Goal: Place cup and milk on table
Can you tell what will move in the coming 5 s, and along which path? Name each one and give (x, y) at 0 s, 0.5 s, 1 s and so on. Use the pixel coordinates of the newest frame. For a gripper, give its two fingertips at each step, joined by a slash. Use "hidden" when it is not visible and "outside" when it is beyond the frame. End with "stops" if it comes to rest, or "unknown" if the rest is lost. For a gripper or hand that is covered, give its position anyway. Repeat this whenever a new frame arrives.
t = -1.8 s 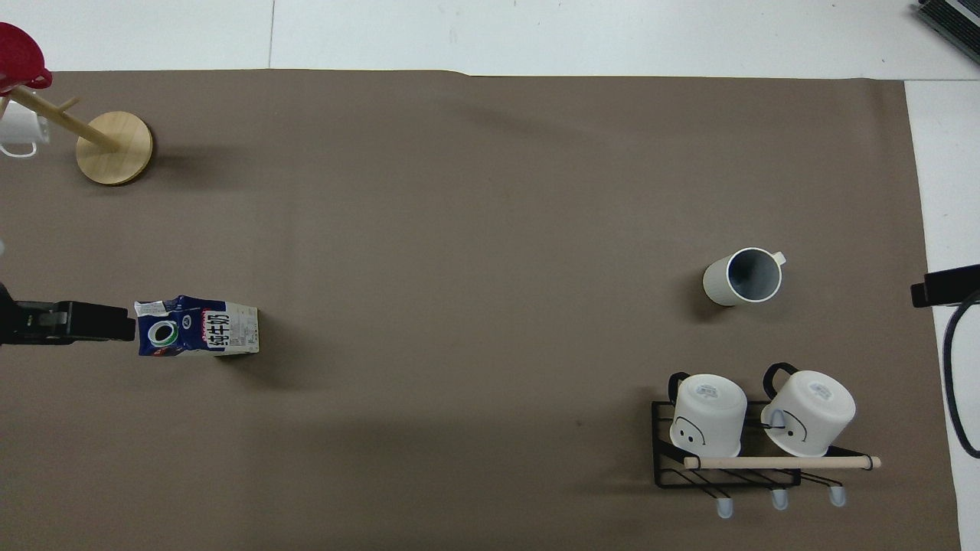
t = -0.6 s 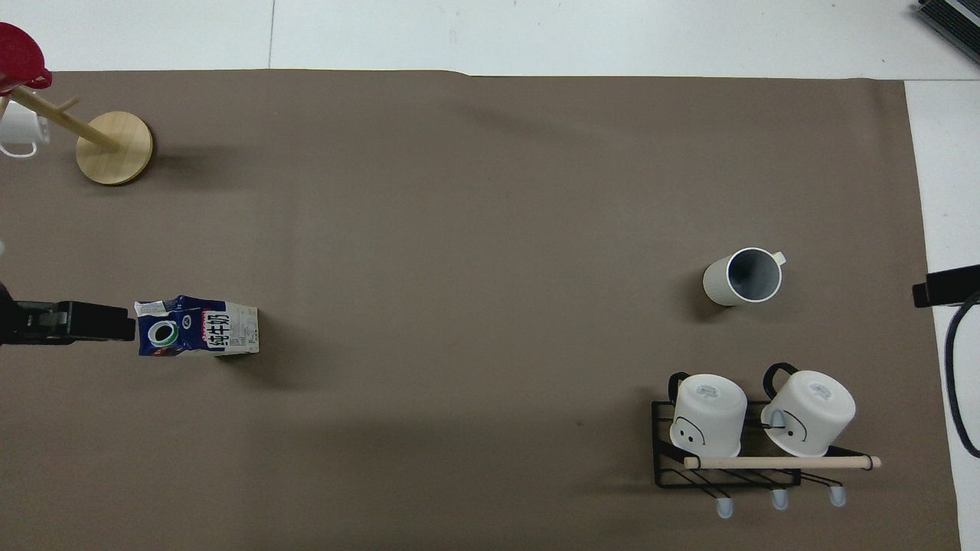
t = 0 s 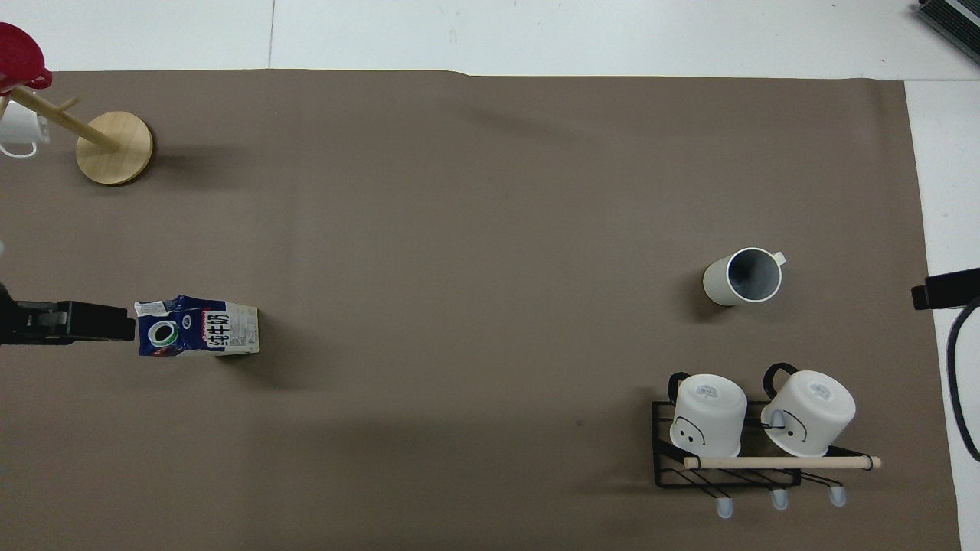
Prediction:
robot's left gripper: (123, 329)/(35, 334) (121, 329)/(32, 334) (116, 328)/(27, 334) (117, 328)/(28, 334) (125, 330)/(37, 335) (149, 324)/(69, 331) (175, 321)/(101, 325) (196, 323)/(129, 327) (201, 323)/(134, 325) (195, 323)/(148, 324) (190, 320)/(153, 321)
robot's right gripper: outside/(923, 297) outside/(923, 298) outside/(910, 291) (904, 262)/(825, 269) (808, 257)/(742, 261) (764, 267)/(706, 272) (750, 273)/(695, 277) (747, 275)/(693, 280) (730, 277)/(704, 280) (717, 270)/(715, 270) (724, 255)/(721, 255)

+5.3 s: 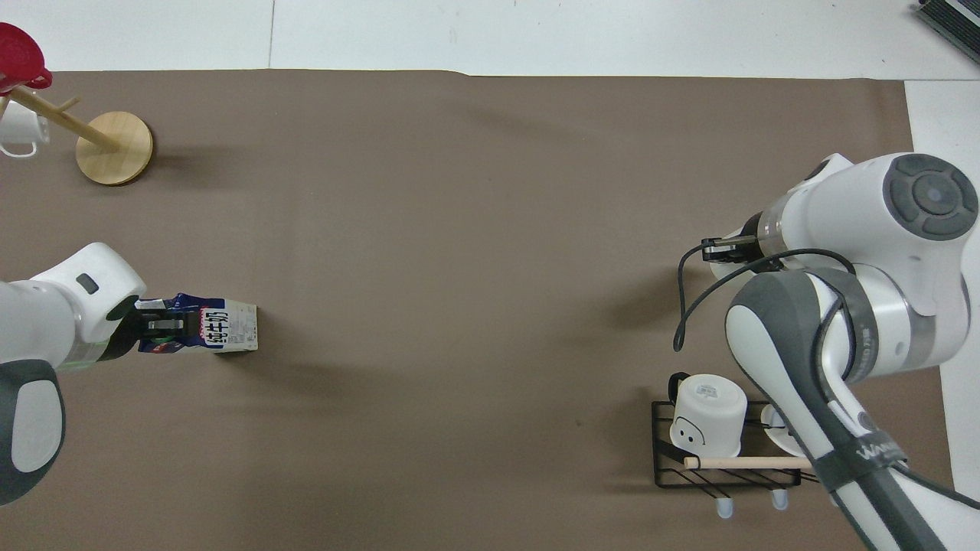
white cup with grey inside: (746, 253) (692, 260) hidden hidden hidden hidden hidden hidden (488, 300) stops
blue and white milk carton: (196, 324) (187, 306) (158, 294) (137, 297) (136, 297) (140, 299) (154, 304) (186, 312) (259, 325) (352, 333) (391, 324)
robot's left gripper: (184, 310)/(147, 310) (173, 290)/(134, 291) (131, 291)/(92, 291) (121, 291)/(81, 291) (122, 292)/(82, 293) (127, 293)/(87, 294) (144, 295)/(103, 299) (214, 308)/(173, 314) (315, 328)/(275, 335) (377, 324)/(339, 332) (400, 310)/(365, 317)
robot's right gripper: (692, 255)/(690, 256) (593, 272)/(591, 272) (511, 295)/(508, 295) (466, 301)/(463, 301) (464, 301)/(461, 301) (473, 303)/(461, 305) (497, 288)/(441, 295) (570, 271)/(503, 272) (677, 275)/(605, 276) (817, 275)/(740, 273) (900, 282)/(821, 280)

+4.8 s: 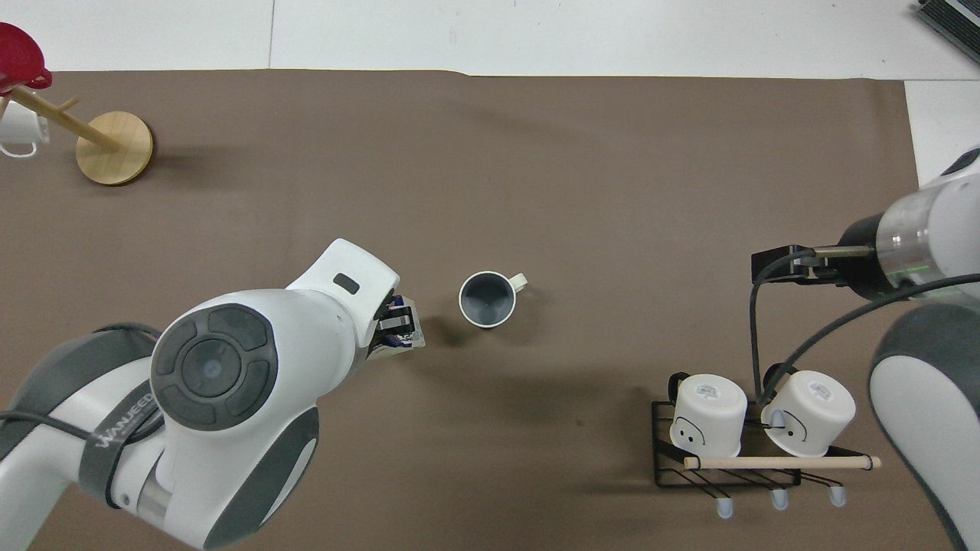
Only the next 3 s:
blue and white milk carton: (384, 326) (403, 320) (411, 317) stops
robot's left gripper: (392, 310)/(356, 317) (413, 314)/(379, 321) (423, 310)/(369, 321) (418, 305)/(351, 319) (285, 281)/(199, 294) (173, 286)/(78, 293) (139, 285)/(44, 291)
robot's right gripper: (873, 277)/(795, 275) (902, 279)/(822, 278) (978, 271)/(890, 265) outside/(920, 251) outside/(914, 266) outside/(911, 275) outside/(910, 277)

